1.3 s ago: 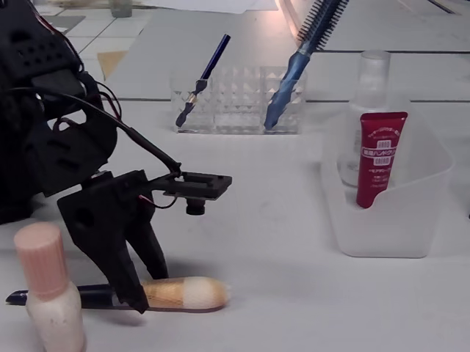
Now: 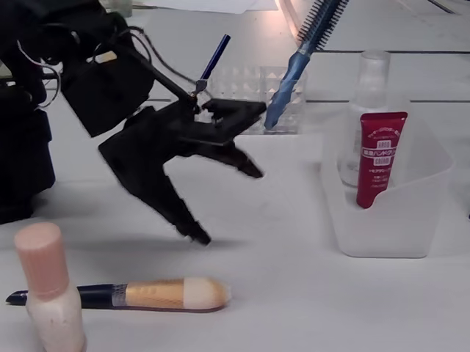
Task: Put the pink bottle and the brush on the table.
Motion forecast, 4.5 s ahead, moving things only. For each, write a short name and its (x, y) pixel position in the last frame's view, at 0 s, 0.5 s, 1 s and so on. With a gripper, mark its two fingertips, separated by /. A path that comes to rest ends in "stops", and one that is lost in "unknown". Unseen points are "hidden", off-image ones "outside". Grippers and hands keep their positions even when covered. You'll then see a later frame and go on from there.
gripper: (208, 239)/(265, 195) (274, 142)/(314, 92) (256, 86)/(256, 85) (199, 142)/(199, 142) (179, 167)/(179, 167) (174, 172)/(174, 172) stops

